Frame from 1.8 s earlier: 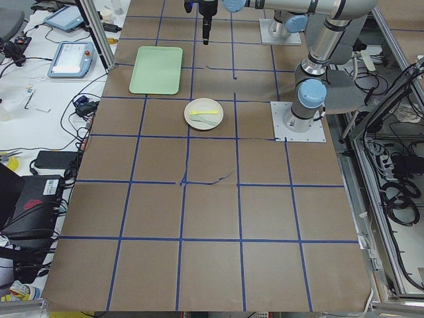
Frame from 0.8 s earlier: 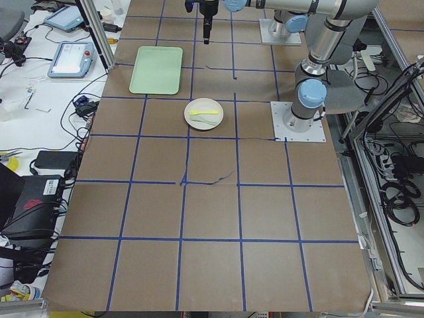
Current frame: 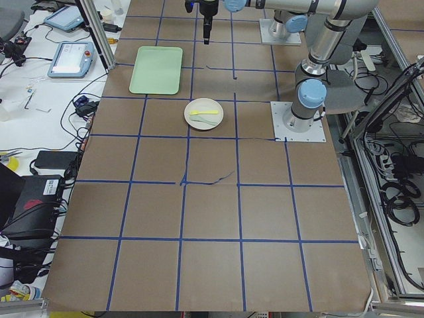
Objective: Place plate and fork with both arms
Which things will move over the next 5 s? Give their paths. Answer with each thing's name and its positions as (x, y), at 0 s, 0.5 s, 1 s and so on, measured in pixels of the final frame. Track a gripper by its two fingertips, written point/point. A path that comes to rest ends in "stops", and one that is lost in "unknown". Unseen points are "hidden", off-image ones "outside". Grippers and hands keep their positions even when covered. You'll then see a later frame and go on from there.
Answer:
cream round plate: (203, 114) (203, 114) (203, 114) (203, 114) (203, 114) (203, 114) (202, 112) (189, 98) (171, 77) (164, 70) (161, 69)
yellow plastic fork: (203, 112) (203, 112) (203, 112) (203, 112) (203, 112) (203, 112) (202, 111) (190, 98) (171, 77) (164, 70) (162, 70)
pale green spoon: (203, 119) (203, 119) (203, 119) (203, 119) (203, 119) (203, 119) (201, 118) (189, 104) (170, 83) hidden hidden
right gripper: (206, 44)/(206, 41) (204, 58)/(204, 55) (202, 72)/(202, 68) (201, 88)/(201, 84) (203, 112)/(203, 107) (206, 135)/(206, 129) (202, 132)/(202, 128) (189, 117)/(189, 114) (170, 96)/(170, 93) (161, 88)/(162, 85) (157, 86)/(158, 82)

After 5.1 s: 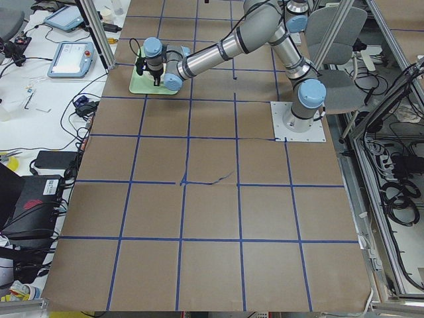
yellow plastic fork: (162, 70) (162, 70) (162, 70) (162, 70) (162, 70) (162, 70) (162, 70) (162, 70) (160, 64) (157, 58) (154, 52)
left gripper: outside outside outside outside outside outside (163, 69)/(164, 66) (166, 72)/(166, 69) (165, 67)/(165, 65) (163, 61)/(164, 58) (162, 55)/(163, 52)
right gripper: (156, 85)/(157, 81) (173, 75)/(174, 71) (190, 64)/(190, 60) (207, 53)/(207, 49) stops

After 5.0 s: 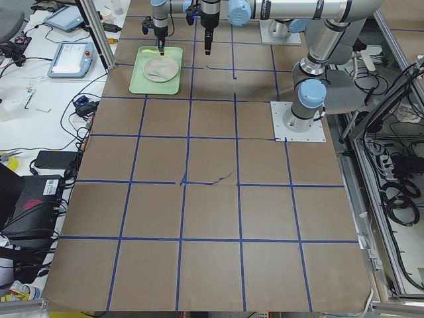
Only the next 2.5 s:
left gripper: (162, 55)/(162, 52) (167, 44)/(167, 41) (172, 33)/(172, 30) (177, 22)/(177, 19) outside outside

